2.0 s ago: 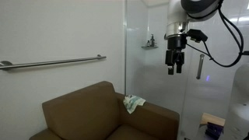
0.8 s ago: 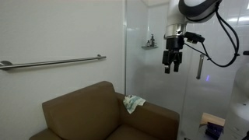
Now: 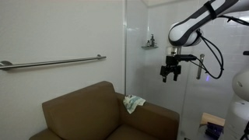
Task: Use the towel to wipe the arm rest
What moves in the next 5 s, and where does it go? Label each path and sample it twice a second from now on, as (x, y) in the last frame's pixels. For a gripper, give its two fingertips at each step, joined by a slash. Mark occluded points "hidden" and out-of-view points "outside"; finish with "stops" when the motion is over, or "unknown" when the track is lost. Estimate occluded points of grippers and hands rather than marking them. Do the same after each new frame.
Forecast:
gripper: (175, 81)/(165, 82) (172, 82)/(162, 83) (160, 85)/(150, 86) (158, 86)/(148, 87) (151, 89)/(142, 91) (146, 93)/(138, 95) (144, 93)/(135, 95) (138, 95)/(130, 97) (138, 99)/(132, 102) (136, 99)/(134, 101) (135, 99)/(134, 100)

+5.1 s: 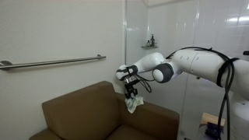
white and green patterned towel: (133, 103) (133, 103) (132, 103) (134, 104) (136, 105) (133, 104) (132, 104) (129, 102) (124, 98) (123, 97) (124, 99)
gripper: (135, 99)/(134, 100) (134, 99)/(133, 100) (134, 98)/(132, 99) (135, 99)/(133, 100) (137, 102)/(136, 103) (133, 100)/(131, 101) (133, 101)/(132, 101) (131, 99)/(130, 99) (123, 94)/(122, 94) (123, 95)/(123, 95) (125, 96)/(124, 96)

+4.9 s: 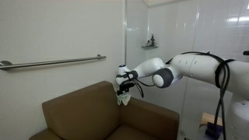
white and green patterned towel: (124, 98) (127, 100) (133, 99) (134, 97) (135, 95) (135, 93) (132, 91) (128, 98) (127, 98) (125, 97) (125, 97)
gripper: (124, 96)/(124, 96) (127, 97)/(127, 97) (135, 96)/(135, 96) (138, 95)/(138, 95) (139, 95)/(139, 95) (135, 89)/(134, 89) (132, 85)/(132, 85) (128, 98)/(128, 98) (128, 98)/(128, 98) (127, 96)/(127, 96) (125, 96)/(124, 96)

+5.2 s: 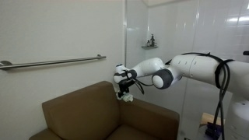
white and green patterned towel: (125, 97) (129, 100) (132, 101) (129, 99) (126, 98) (125, 98) (127, 99) (128, 99) (130, 100) (128, 98) (123, 95)
gripper: (125, 97)/(125, 98) (129, 100)/(129, 100) (133, 101)/(133, 102) (131, 101)/(131, 101) (126, 98)/(125, 98) (125, 98)/(125, 98) (129, 99)/(129, 100) (133, 101)/(133, 101) (132, 101)/(132, 102) (126, 98)/(126, 98) (122, 91)/(122, 92)

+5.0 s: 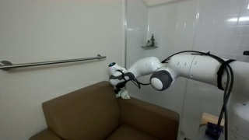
white and green patterned towel: (123, 95) (124, 96) (126, 97) (130, 99) (132, 100) (129, 99) (128, 98) (126, 98) (127, 99) (132, 100) (131, 100)
gripper: (122, 91)/(122, 92) (124, 96)/(124, 97) (126, 98)/(126, 98) (131, 100)/(131, 100) (136, 102)/(135, 102) (133, 101)/(133, 101) (126, 96)/(126, 96) (127, 97)/(126, 97) (128, 99)/(128, 99) (133, 100)/(133, 100) (134, 101)/(133, 101)

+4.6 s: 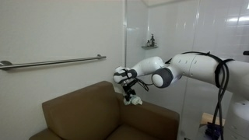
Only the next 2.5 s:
white and green patterned towel: (133, 100) (131, 100) (128, 99) stops
gripper: (134, 100)/(134, 101) (133, 101)/(133, 101) (129, 99)/(128, 99) (128, 95)/(125, 98) (128, 89)/(122, 94) (126, 84)/(121, 88)

